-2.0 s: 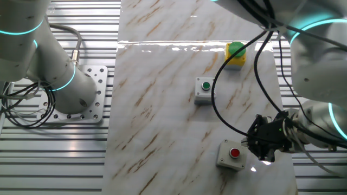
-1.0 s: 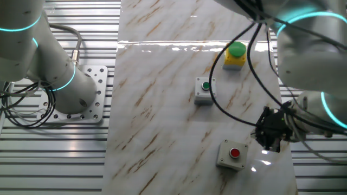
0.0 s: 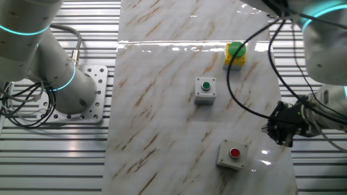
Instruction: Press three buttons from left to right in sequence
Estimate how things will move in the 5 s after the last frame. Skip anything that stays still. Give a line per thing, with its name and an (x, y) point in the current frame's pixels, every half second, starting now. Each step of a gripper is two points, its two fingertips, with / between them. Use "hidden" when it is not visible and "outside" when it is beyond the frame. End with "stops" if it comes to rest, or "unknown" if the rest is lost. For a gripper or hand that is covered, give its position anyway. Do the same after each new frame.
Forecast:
gripper: (267, 114)/(266, 146) (271, 114)/(270, 146) (271, 115)/(271, 144) (260, 115)/(259, 144) (261, 115)/(259, 145) (259, 115)/(256, 145) (261, 115)/(259, 146) (259, 115)/(258, 145) (260, 115)/(258, 145) (259, 115)/(259, 146) (257, 115)/(261, 146)

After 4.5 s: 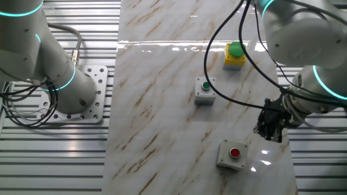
gripper: (259, 115)/(259, 146) (257, 115)/(261, 146) (254, 114)/(263, 146) (253, 114)/(266, 146) (252, 115)/(265, 145) (255, 114)/(266, 145) (252, 110)/(260, 140) (245, 102)/(250, 132) (234, 95)/(236, 123) (236, 90)/(237, 119) (236, 89)/(237, 118)

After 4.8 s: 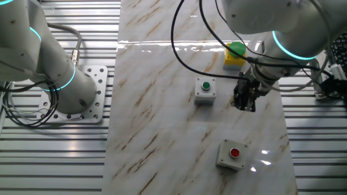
gripper: (236, 89)/(237, 118) (237, 89)/(238, 118) (236, 90)/(237, 118) (234, 89)/(238, 118) (232, 89)/(240, 118) (231, 89)/(242, 118) (231, 89)/(242, 118) (228, 84)/(236, 112) (222, 77)/(227, 105) (217, 71)/(220, 98) (211, 70)/(213, 96)

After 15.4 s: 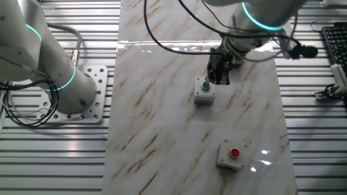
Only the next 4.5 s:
gripper: (208, 65)/(212, 93) (209, 63)/(213, 90) (212, 61)/(213, 87) (219, 58)/(219, 84) (222, 55)/(221, 81) (232, 50)/(229, 75) (238, 46)/(234, 70) (243, 41)/(239, 65) (242, 38)/(241, 62) (239, 36)/(242, 61)

